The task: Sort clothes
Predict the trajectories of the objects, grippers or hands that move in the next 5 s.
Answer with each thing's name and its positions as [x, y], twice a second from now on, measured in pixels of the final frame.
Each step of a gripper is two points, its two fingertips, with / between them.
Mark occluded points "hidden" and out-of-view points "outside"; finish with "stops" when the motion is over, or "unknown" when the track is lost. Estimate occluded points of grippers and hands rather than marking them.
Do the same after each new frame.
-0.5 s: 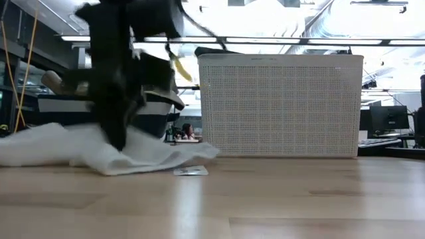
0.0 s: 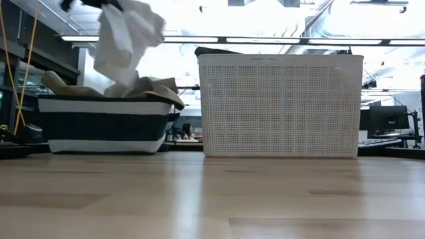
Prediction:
white cloth garment: [126, 41] [125, 53] [124, 66] [122, 75] [117, 79] [114, 82] stops
robot's left gripper: [122, 10]/[122, 10] [102, 74]/[103, 74] [150, 67]/[156, 63] [108, 61]/[119, 61] [104, 62]/[114, 63] [124, 43]/[133, 39] outside [106, 10]/[106, 10] [108, 16]/[108, 16] stops
robot's right gripper: outside outside outside outside outside outside outside outside outside [328, 4]/[328, 4] [326, 48]/[326, 48]

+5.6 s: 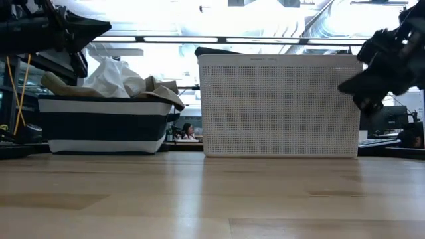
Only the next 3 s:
robot's left gripper: [109, 21]/[109, 21] [108, 50]/[108, 50] stops
robot's right gripper: [338, 92]/[338, 92] [340, 53]/[340, 53] stops

